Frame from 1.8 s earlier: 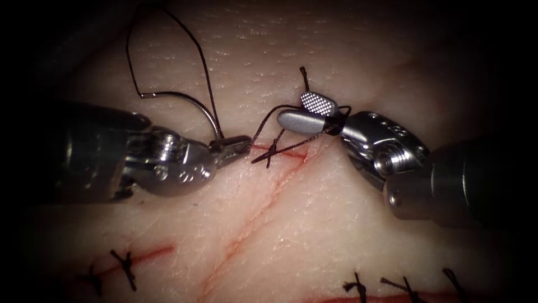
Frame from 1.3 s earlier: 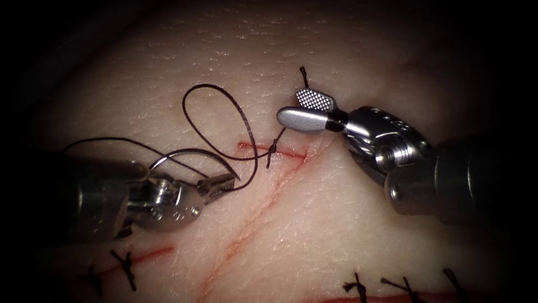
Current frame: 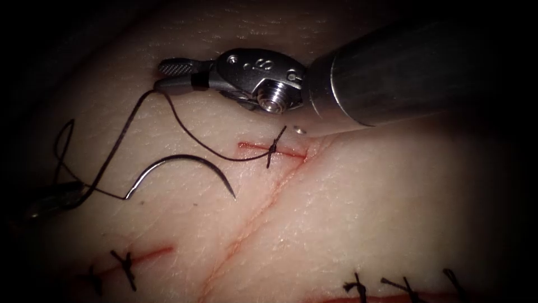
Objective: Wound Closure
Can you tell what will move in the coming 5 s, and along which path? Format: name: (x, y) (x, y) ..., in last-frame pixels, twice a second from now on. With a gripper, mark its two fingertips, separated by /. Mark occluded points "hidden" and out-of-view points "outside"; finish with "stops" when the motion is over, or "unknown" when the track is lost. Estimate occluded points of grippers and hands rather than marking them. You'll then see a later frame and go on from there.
curved suture needle: (180, 167) (178, 178) (181, 177) (180, 178) (178, 180) (183, 184) (191, 190) (197, 195) stops
long black suture thread: (143, 143) (156, 101) (161, 106) (179, 102) (197, 98) (203, 108) (205, 124) (206, 137) (205, 137) (203, 133) (202, 107)
short black thread end: hidden (305, 88) (305, 88) (305, 88) (305, 88) (305, 88) (305, 88) (304, 90) (301, 93) (303, 89) (300, 100)
left gripper: (82, 186)/(83, 195) (82, 81)/(82, 92) (138, 58)/(138, 68) (172, 82)/(172, 92) (207, 106)/(207, 116) (226, 130)/(226, 142) (240, 154)/(241, 166) (251, 173)/(252, 184) (247, 172)/(247, 184) (235, 163)/(235, 175) (216, 79)/(216, 86)
right gripper: (159, 66)/(156, 86) (130, 108)/(130, 116) (135, 105)/(136, 114) (153, 59)/(143, 81) (171, 12)/(151, 49) (216, 24)/(192, 62) (267, 58)/(240, 88) (307, 82)/(279, 104) (305, 80)/(278, 97) (297, 79)/(285, 88) (286, 90)/(283, 96)

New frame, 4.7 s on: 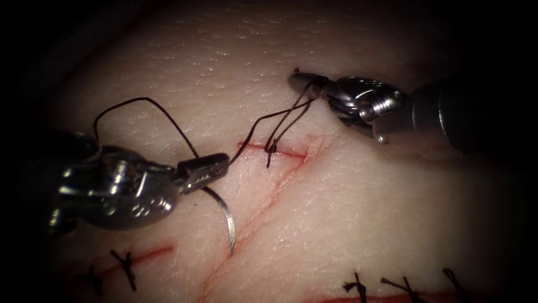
curved suture needle: (198, 195) (198, 194) (194, 182) (197, 131) (208, 91) (210, 82) (207, 77) (201, 71) (195, 64) stops
long black suture thread: (202, 130) (202, 92) (214, 67) (242, 64) (257, 67) (259, 67) (261, 68) (265, 70) (268, 71) (265, 70) (260, 68)
short black thread end: (304, 86) (297, 110) (280, 141) (275, 160) (272, 178) (270, 189) (270, 195) (270, 199) (270, 204) stops
left gripper: (228, 157)/(228, 169) (208, 26)/(208, 30) outside outside outside outside outside outside outside outside outside
right gripper: (292, 77)/(289, 82) (283, 100)/(279, 106) (267, 136)/(264, 142) (264, 161)/(261, 167) (256, 183)/(253, 189) (253, 194)/(249, 200) (262, 181)/(255, 195) (278, 154)/(265, 180) (294, 127)/(275, 165) (281, 115)/(261, 155) (261, 106)/(241, 146)

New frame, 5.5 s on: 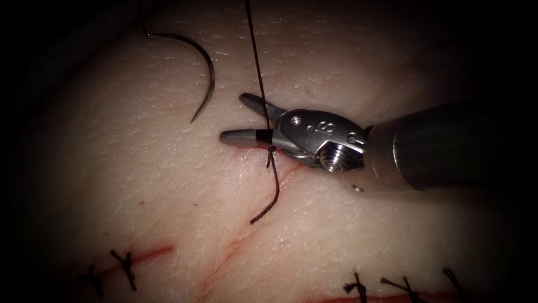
curved suture needle: (194, 66) (192, 66) (190, 67) (171, 86) (149, 110) (131, 128) (126, 142) (113, 208) (130, 227) (148, 247) (155, 254)
long black suture thread: (256, 66) (199, 45) (142, 25) (112, 82) (90, 158) (69, 214) (65, 210) (102, 263) (156, 221) (210, 180) (232, 163)
left gripper: outside outside outside outside outside (70, 187)/(72, 198) (24, 196)/(25, 205) outside outside (226, 126)/(239, 227) (205, 114)/(219, 213)
right gripper: (240, 97)/(220, 137) (245, 98)/(228, 141) (249, 100)/(235, 146) (277, 109)/(263, 155) (310, 119)/(297, 166) (339, 126)/(327, 173) (347, 121)/(334, 167) (342, 124)/(330, 171) (344, 127)/(331, 174) (346, 130)/(333, 177) (347, 132)/(334, 179)

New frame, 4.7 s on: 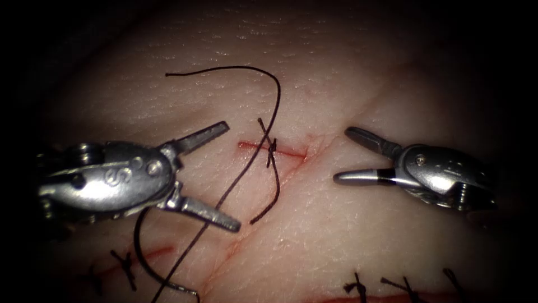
short black thread end: (270, 205) (270, 205) (270, 205) (270, 205) (270, 205) (268, 202) (266, 197) (259, 193) (250, 189) (241, 185) (239, 186)
left gripper: (226, 126)/(239, 227) (190, 105)/(205, 203) (205, 137)/(216, 198) (237, 170)/(244, 210) (255, 189)/(260, 233) (254, 196)/(258, 231) (250, 196)/(251, 211) (244, 195)/(244, 202) (238, 194)/(238, 201) (232, 192)/(232, 200) (231, 193)/(231, 202)
right gripper: (346, 131)/(334, 178) (347, 133)/(334, 180) (345, 133)/(333, 180) (344, 136)/(332, 184) (342, 139)/(331, 188) (337, 146)/(327, 195) (329, 157)/(320, 207) (305, 155)/(299, 206) (272, 146)/(267, 196) (238, 137)/(236, 187) (224, 136)/(224, 185)

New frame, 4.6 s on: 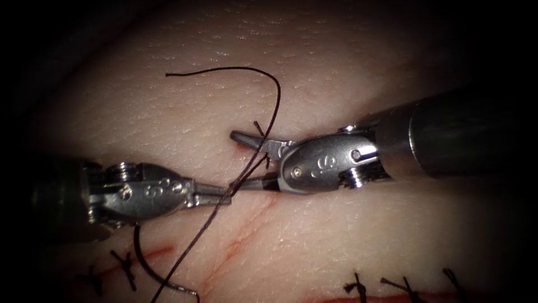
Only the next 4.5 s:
short black thread end: (239, 184) (239, 186) (239, 188) (240, 192) (211, 182) (158, 158) (139, 155) stops
left gripper: (230, 192)/(230, 200) (231, 193)/(231, 202) (232, 195)/(232, 204) (230, 199)/(230, 207) (197, 190)/(197, 198) (142, 169)/(142, 176) (126, 164)/(126, 177) (90, 149)/(90, 189) (117, 122)/(121, 161) (145, 124)/(146, 170)
right gripper: (231, 135)/(230, 185) (223, 136)/(222, 185) (216, 136)/(216, 184) (212, 142)/(212, 173) (239, 151)/(236, 175) (306, 147)/(298, 200) (340, 147)/(330, 199) (343, 151)/(332, 204) (355, 139)/(342, 198) (376, 137)/(365, 197)

